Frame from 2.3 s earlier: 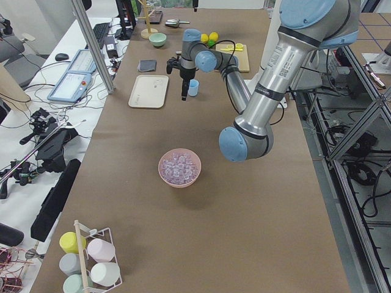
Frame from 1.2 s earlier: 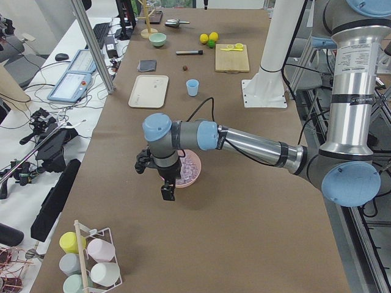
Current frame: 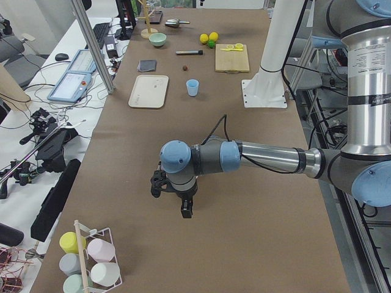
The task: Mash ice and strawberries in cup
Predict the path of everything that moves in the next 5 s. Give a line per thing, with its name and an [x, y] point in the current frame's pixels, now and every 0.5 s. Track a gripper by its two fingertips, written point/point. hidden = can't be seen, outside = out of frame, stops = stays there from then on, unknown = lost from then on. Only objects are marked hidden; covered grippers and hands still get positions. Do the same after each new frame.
robot's right gripper: [201, 7]/[199, 2] [189, 18]/[187, 13] [187, 40]/[184, 34] [186, 60]/[184, 53] [186, 69]/[185, 62] [187, 72]/[187, 65] [187, 70]/[187, 68] [183, 69]/[183, 68] [183, 72]/[182, 71] [191, 79]/[189, 77] [192, 80]/[190, 77]

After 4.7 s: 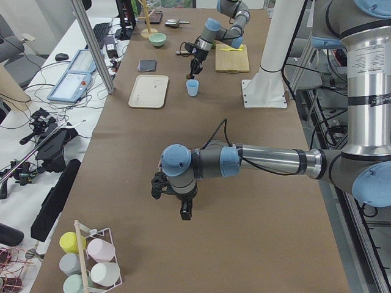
robot's left gripper: [189, 215]/[192, 193] [189, 216]/[192, 193] [189, 216]/[192, 193] [189, 215]/[192, 193] [188, 215]/[191, 192] [186, 215]/[190, 193] [188, 219]/[193, 197] [193, 224]/[198, 202] stops
robot's right gripper: [192, 80]/[191, 78] [193, 80]/[190, 76] [195, 78]/[191, 72] [191, 67]/[189, 60] [187, 51]/[186, 43] [188, 47]/[188, 39] [184, 48]/[184, 41] [182, 53]/[183, 45] [184, 55]/[185, 49] [185, 56]/[185, 52] [186, 56]/[186, 52]

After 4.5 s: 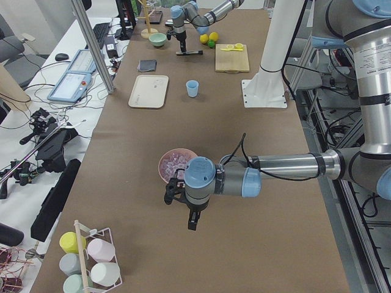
metal muddler with black tip: [189, 53] [189, 53] [189, 53] [188, 53] [187, 52] [186, 51] [185, 49] [185, 51] [185, 58] [186, 64] [186, 68]
robot's left gripper: [193, 225]/[199, 203] [193, 225]/[199, 203] [193, 225]/[199, 203] [193, 225]/[198, 203] [194, 228]/[199, 205] [196, 230]/[201, 207] [201, 233]/[204, 210] [202, 235]/[205, 212] [204, 237]/[206, 213] [207, 241]/[209, 217] [207, 241]/[209, 218]
robot's right gripper: [185, 56]/[185, 52] [186, 56]/[186, 52] [186, 57]/[186, 53] [186, 56]/[186, 54] [184, 55]/[183, 53] [182, 53]/[181, 51] [182, 51]/[179, 50] [185, 55]/[182, 54] [185, 58]/[181, 58] [186, 65]/[182, 65] [189, 69]/[185, 69]

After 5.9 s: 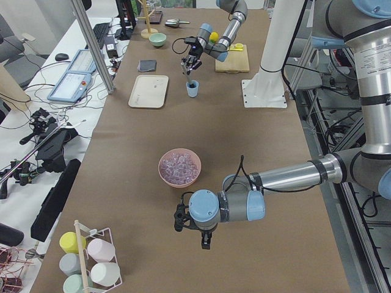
metal muddler with black tip: [188, 75] [189, 71] [189, 72] [188, 73] [185, 70] [179, 64] [182, 55] [186, 46] [188, 41] [187, 44] [187, 48]
robot's left gripper: [207, 242]/[209, 218] [207, 242]/[209, 218] [207, 241]/[209, 218] [207, 241]/[209, 218] [207, 241]/[209, 218] [206, 241]/[208, 217] [202, 234]/[202, 211] [197, 217]/[195, 195] [192, 214]/[192, 192] [189, 215]/[190, 193] [188, 213]/[189, 191]
robot's right gripper: [187, 75]/[184, 74] [188, 69]/[184, 69] [187, 71]/[183, 70] [187, 76]/[183, 76] [186, 67]/[182, 67] [177, 62]/[174, 62] [175, 56]/[174, 55] [180, 45]/[179, 44] [186, 43]/[185, 41] [184, 49]/[184, 47] [184, 51]/[184, 49]

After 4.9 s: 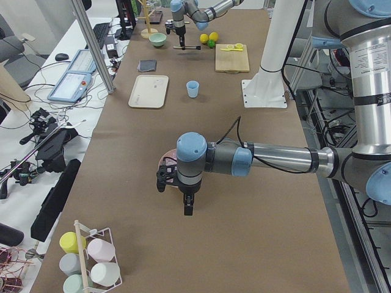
metal muddler with black tip: [187, 48] [188, 49] [189, 51] [190, 53] stops
robot's right gripper: [184, 51]/[184, 49] [185, 53]/[185, 51] [187, 55]/[187, 53] [188, 56]/[188, 54] [188, 57]/[188, 54] [186, 57]/[186, 50] [180, 47]/[181, 41] [182, 28]/[181, 22] [196, 13]/[196, 7] [201, 7]/[202, 2] [200, 6]/[201, 1]

